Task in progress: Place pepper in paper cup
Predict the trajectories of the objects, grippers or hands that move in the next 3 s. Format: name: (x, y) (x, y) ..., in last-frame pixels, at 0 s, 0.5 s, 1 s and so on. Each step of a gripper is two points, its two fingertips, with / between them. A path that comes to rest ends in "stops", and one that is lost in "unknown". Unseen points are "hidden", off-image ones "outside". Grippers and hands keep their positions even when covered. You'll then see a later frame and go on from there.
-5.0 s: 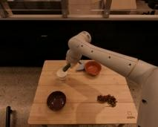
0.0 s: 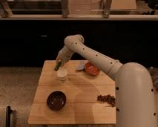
green pepper: (58, 66) (57, 68) (58, 71) (59, 72) (60, 73) (60, 72) (61, 73)
robot's right gripper: (58, 64)/(57, 63) (58, 66)/(57, 66) (58, 69)/(57, 68) (59, 71)/(58, 70) (62, 72)/(58, 69) (66, 73)/(54, 65) (66, 73)/(53, 64)

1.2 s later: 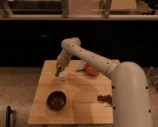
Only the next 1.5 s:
robot's right gripper: (58, 70)/(57, 69) (59, 71)/(58, 70) (63, 72)/(56, 68) (67, 73)/(53, 64)

